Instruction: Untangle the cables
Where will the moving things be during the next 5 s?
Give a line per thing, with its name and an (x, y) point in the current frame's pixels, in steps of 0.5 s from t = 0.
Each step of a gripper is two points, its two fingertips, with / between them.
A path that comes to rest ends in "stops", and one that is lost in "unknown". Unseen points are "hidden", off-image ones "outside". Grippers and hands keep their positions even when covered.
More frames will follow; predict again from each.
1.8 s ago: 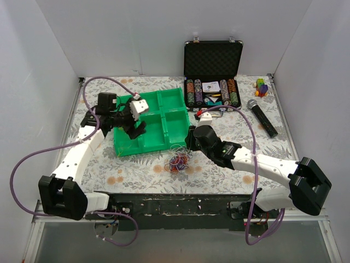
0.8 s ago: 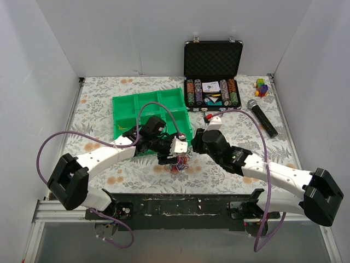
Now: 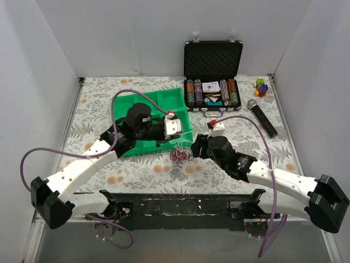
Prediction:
tangled multicolored wire bundle: (179, 156) (167, 163) (169, 160) (169, 155) (169, 151) (171, 149) (174, 150) (173, 158) stops
thin white cable: (182, 144) (174, 147) (175, 145) (175, 142) (176, 137) (178, 131) (178, 122) (173, 117) (164, 125) (151, 122) (154, 131)
thin dark purple cable: (179, 156) (167, 163) (169, 160) (169, 155) (169, 151) (171, 149) (174, 150) (173, 158) stops
robot's left gripper: (180, 136)/(180, 137) (177, 139)/(178, 141) (179, 137)/(179, 138) (180, 136)/(181, 137) (180, 128)/(181, 129) (178, 114)/(178, 115) (174, 92)/(175, 94) (167, 90)/(168, 91) (154, 105)/(155, 106) (144, 105)/(145, 105) (146, 110)/(147, 111)
robot's right gripper: (191, 146)/(201, 144) (178, 148)/(188, 145) (180, 161)/(189, 155) (165, 164)/(173, 153) (171, 152)/(171, 152) (176, 149)/(176, 149) (185, 162)/(190, 161) (197, 164)/(205, 162) (192, 158)/(200, 156) stops

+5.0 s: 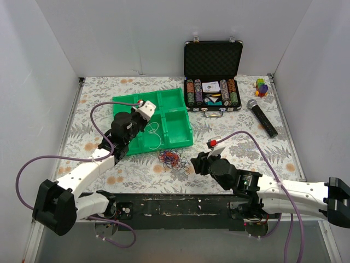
thin white cable: (154, 131) (156, 124) (154, 126) (152, 129) stops
robot's left gripper: (146, 111)/(147, 112) (146, 105)/(147, 105) (150, 120)/(150, 121) (155, 133)/(156, 133) (152, 126)/(159, 135) (152, 118)/(163, 134) (159, 145)/(165, 159) (162, 140)/(167, 155) (164, 149)/(167, 157) (169, 159)/(169, 160) (172, 149)/(172, 150)
robot's right gripper: (191, 159)/(198, 156) (191, 159)/(198, 157) (192, 161)/(199, 158) (193, 159)/(200, 157) (193, 159)/(200, 157) (193, 159)/(200, 157) (193, 160)/(200, 157) (192, 161)/(198, 158) (190, 161)/(197, 158) (185, 158)/(192, 155) (179, 158)/(186, 154)

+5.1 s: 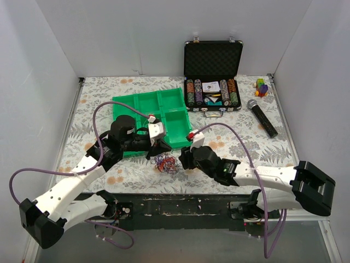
tangled multicolored wire bundle: (166, 163) (167, 165) (166, 162) (170, 162) (177, 163) (183, 164) (184, 163) (178, 165) (183, 167) (179, 163) (168, 151)
thin dark purple cable: (166, 161) (168, 161) (167, 159) (163, 142) (158, 120) (153, 97) (151, 91) (166, 114) (169, 114) (171, 118) (180, 132)
robot's left gripper: (171, 148)/(172, 150) (173, 148)/(174, 149) (175, 146)/(176, 147) (176, 135)/(176, 136) (172, 92)/(172, 93) (134, 23)/(136, 25) outside (164, 62)/(166, 64) (162, 60)/(164, 61) (158, 58)/(159, 59) (153, 89)/(170, 110)
robot's right gripper: (179, 157)/(187, 153) (180, 160)/(187, 155) (163, 163)/(170, 156) (169, 162)/(175, 158) (179, 170)/(185, 166) (181, 174)/(189, 171) (183, 175)/(190, 172) (182, 164)/(193, 157) (159, 151)/(171, 142) (155, 151)/(156, 150) (170, 129)/(170, 129)

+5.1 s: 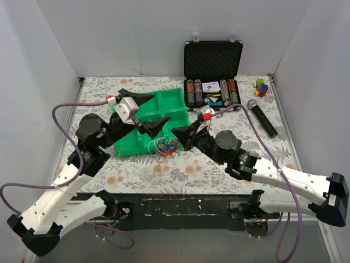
tangled multicolored wire bundle: (167, 150) (189, 158) (191, 160) (177, 160) (177, 162) (182, 161) (188, 154) (190, 148) (190, 149) (186, 156) (188, 155)
thin dark purple cable: (182, 134) (198, 134) (198, 134) (194, 135) (194, 133) (197, 127) (202, 120) (206, 113) (204, 115) stops
robot's left gripper: (155, 95)/(171, 115) (168, 133)/(174, 149) (174, 141)/(179, 157) (179, 146)/(183, 161) (179, 154)/(180, 157) (176, 159)/(177, 162) (171, 170)/(171, 174) (172, 145)/(179, 160) (177, 144)/(182, 161) (179, 148)/(181, 160) (179, 155)/(179, 156)
robot's right gripper: (172, 129)/(172, 129) (178, 134)/(178, 134) (177, 134)/(177, 134) (174, 136)/(174, 136) (175, 134)/(175, 134) (181, 122)/(181, 122) (191, 102)/(191, 102) (190, 102)/(190, 102) (182, 111)/(182, 111) (178, 118)/(178, 118) (178, 117)/(178, 117)

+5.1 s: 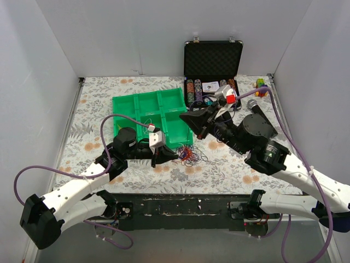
tangled multicolored wire bundle: (189, 155) (184, 146) (190, 147) (185, 148) (199, 149) (231, 155) (232, 161) (214, 165) (197, 168) (195, 167) (194, 171)
thin dark purple cable: (202, 116) (213, 109) (231, 102) (246, 99) (269, 104) (290, 107) (258, 111) (225, 118) (213, 118) (209, 117) (205, 116)
robot's left gripper: (178, 157)/(178, 158) (169, 166)/(169, 167) (160, 174)/(160, 175) (151, 178)/(150, 179) (148, 180)/(148, 181) (148, 180)/(148, 181) (166, 159)/(166, 175) (178, 151)/(180, 166) (185, 162)/(184, 178) (187, 159)/(186, 177) (187, 164)/(187, 171)
robot's right gripper: (180, 113)/(180, 113) (203, 93)/(203, 93) (238, 70)/(238, 70) (254, 69)/(254, 69) (306, 56)/(306, 56) (349, 61)/(349, 61) (244, 88)/(244, 88) (202, 101)/(202, 101) (199, 101)/(199, 101) (193, 101)/(193, 101) (184, 101)/(184, 101)

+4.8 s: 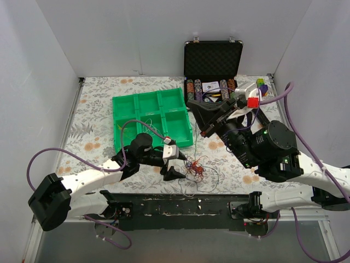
tangled multicolored wire bundle: (196, 169) (191, 174) (187, 178) (183, 181) (181, 177) (185, 166) stops
thin dark purple cable: (207, 116) (202, 118) (204, 116) (229, 107) (285, 93) (226, 100) (200, 87) (193, 73) (190, 69) (187, 67) (185, 70)
robot's left gripper: (187, 160)/(186, 177) (188, 159)/(188, 175) (186, 170)/(186, 172) (178, 178)/(177, 179) (173, 173)/(173, 174) (183, 151)/(182, 167) (170, 147)/(173, 166) (154, 140)/(164, 161) (148, 125)/(163, 144) (130, 82)/(155, 93) (131, 68)/(159, 74)
robot's right gripper: (188, 100)/(188, 100) (177, 104)/(177, 104) (177, 103)/(177, 103) (223, 82)/(223, 82) (291, 59)/(291, 59) (213, 75)/(213, 75) (186, 59)/(186, 59) (179, 59)/(179, 59) (179, 55)/(179, 55) (176, 58)/(176, 58) (175, 66)/(175, 66)

